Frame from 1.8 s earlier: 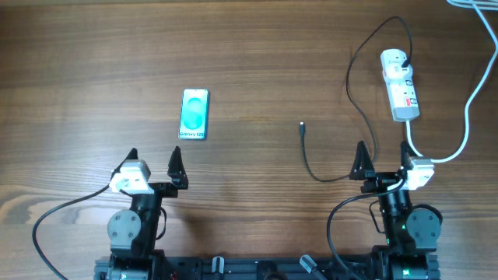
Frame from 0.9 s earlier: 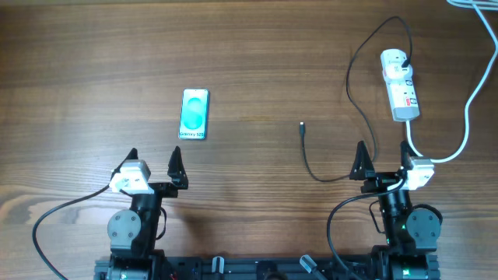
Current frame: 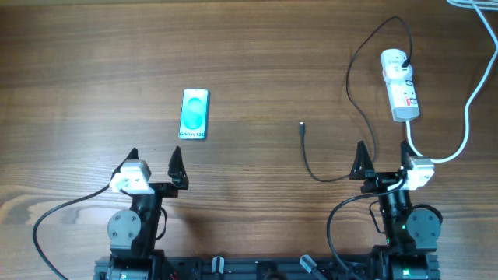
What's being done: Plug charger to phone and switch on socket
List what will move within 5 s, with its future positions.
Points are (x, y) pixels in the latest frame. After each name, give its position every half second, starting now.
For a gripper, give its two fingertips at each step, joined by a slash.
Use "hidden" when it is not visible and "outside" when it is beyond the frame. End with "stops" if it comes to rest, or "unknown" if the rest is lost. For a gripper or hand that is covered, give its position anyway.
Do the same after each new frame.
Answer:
robot's left gripper: (138, 149)/(177, 148) (135, 148)/(177, 150) (136, 148)/(177, 150) (129, 142)/(173, 143) (132, 120)/(176, 121) (135, 92)/(179, 89) (148, 94)/(189, 92) (174, 102)/(213, 103) (174, 113)/(209, 116) (178, 119)/(212, 122) (181, 119)/(212, 122)

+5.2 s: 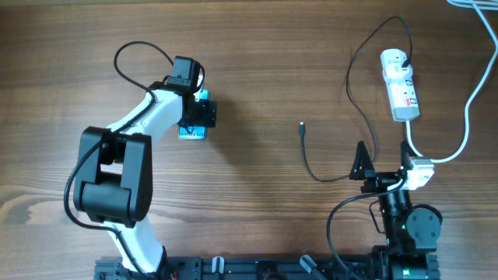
phone with blue screen: (194, 114) (195, 114) (195, 124) (203, 109) (232, 121) (247, 124) (249, 124) (249, 124) (245, 120) (239, 114) (233, 108)
robot's left gripper: (182, 117)/(212, 119) (188, 116)/(206, 117) (187, 125)/(206, 125) (197, 115)/(216, 109) (225, 130)/(240, 118) (243, 133)/(254, 115) (245, 133)/(255, 115) (245, 133)/(255, 115) (241, 129)/(252, 112) (223, 122)/(237, 108) (225, 114)/(239, 99)
robot's right gripper: (361, 142)/(402, 141) (361, 142)/(402, 141) (361, 142)/(402, 141) (361, 142)/(401, 141) (361, 142)/(402, 141) (361, 142)/(402, 141) (361, 142)/(402, 141) (361, 142)/(402, 141) (352, 145)/(380, 143) (328, 157)/(342, 155) (287, 146)/(305, 138)

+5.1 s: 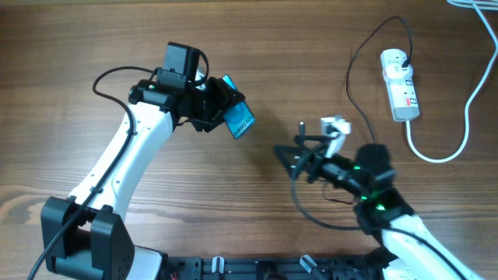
phone with blue screen: (232, 107) (238, 110) (239, 110) (245, 110) (245, 109) (249, 107) (251, 109) (246, 124) stops
robot's left gripper: (227, 115)/(241, 100) (231, 117)/(245, 101) (232, 117)/(246, 101) (240, 119)/(253, 102) (239, 118)/(252, 102) (233, 121)/(257, 92) (150, 111)/(167, 77) (148, 155)/(167, 120) (201, 151)/(221, 114) (238, 129)/(250, 101) (243, 133)/(254, 112)
robot's right gripper: (275, 147)/(294, 137) (239, 120)/(257, 113) (244, 113)/(256, 111) (245, 115)/(252, 114) (248, 115)/(249, 115) (244, 115)/(245, 115) (258, 119)/(258, 120) stops

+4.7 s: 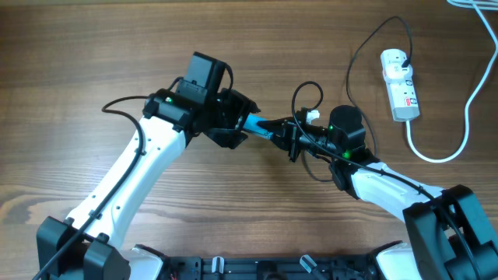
phone with blue screen: (247, 124) (247, 121) (249, 116) (249, 112) (239, 109) (209, 110) (210, 114) (209, 114) (209, 114) (209, 114) (206, 100)
robot's left gripper: (247, 133)/(259, 111) (240, 130)/(252, 108) (246, 120)/(253, 107) (255, 105)/(255, 104) (255, 110)/(255, 109) (209, 109)/(209, 109) (209, 112)/(209, 111) (208, 112)/(208, 111) (208, 112)/(208, 111) (208, 112)/(208, 111) (207, 97)/(207, 96)
robot's right gripper: (258, 125)/(258, 126) (258, 122)/(257, 123) (260, 118)/(259, 119) (264, 110)/(264, 111) (259, 113)/(257, 126) (258, 131)/(268, 142) (292, 129)/(322, 136) (294, 131)/(320, 133) (290, 134)/(304, 133) (300, 136)/(300, 136) (287, 145)/(287, 145)

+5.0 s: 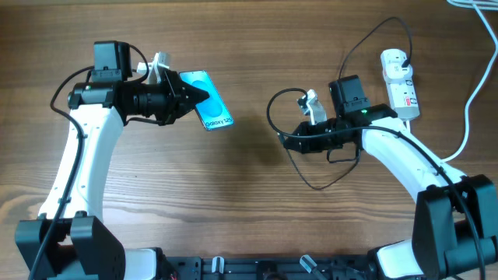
phone with blue screen: (206, 100) (206, 100) (206, 101) (206, 102) (206, 103) (207, 96) (210, 73) (231, 71) (238, 73) stops
black charger cable: (346, 108) (358, 103) (358, 103) (357, 103) (357, 103) (353, 108) (341, 115) (331, 106) (327, 103) stops
robot's left gripper: (207, 97)/(207, 96) (207, 97)/(207, 97) (207, 98)/(207, 97) (207, 98)/(207, 98) (207, 99)/(207, 99) (207, 100)/(207, 100) (212, 66)/(212, 66) (236, 69)/(236, 69) (242, 70)/(242, 70) stops
robot's right gripper: (287, 145)/(287, 145) (312, 130)/(323, 131) (305, 121)/(316, 121) (311, 123)/(312, 123) (305, 125)/(312, 127) (307, 130)/(308, 130) (272, 160)/(272, 159) (255, 135)/(255, 134) (252, 129)/(252, 129) stops

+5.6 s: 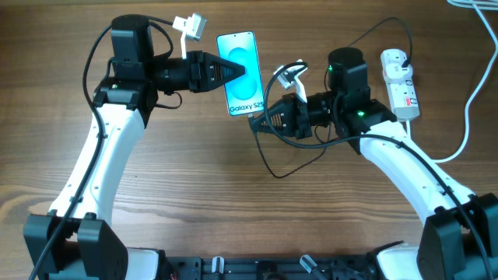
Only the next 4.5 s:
phone with blue screen: (241, 73) (241, 73) (244, 72) (244, 72) (242, 66) (233, 58) (200, 52) (181, 51) stops
black charger cable: (328, 101) (328, 101) (328, 101) (336, 97) (333, 97) (332, 99) (346, 104) stops
robot's left gripper: (243, 71)/(243, 71) (243, 71)/(243, 71) (248, 70)/(248, 70) (248, 70)/(248, 70) (245, 66)/(245, 66) (236, 56)/(236, 56) (181, 47)/(181, 47) stops
robot's right gripper: (253, 126)/(253, 126) (253, 126)/(253, 126) (252, 125)/(252, 125) (257, 120)/(257, 120) (253, 116)/(253, 116) (251, 116)/(251, 116) (304, 124)/(305, 124) (296, 135)/(297, 135) (289, 132)/(296, 133) (291, 134)/(291, 134)

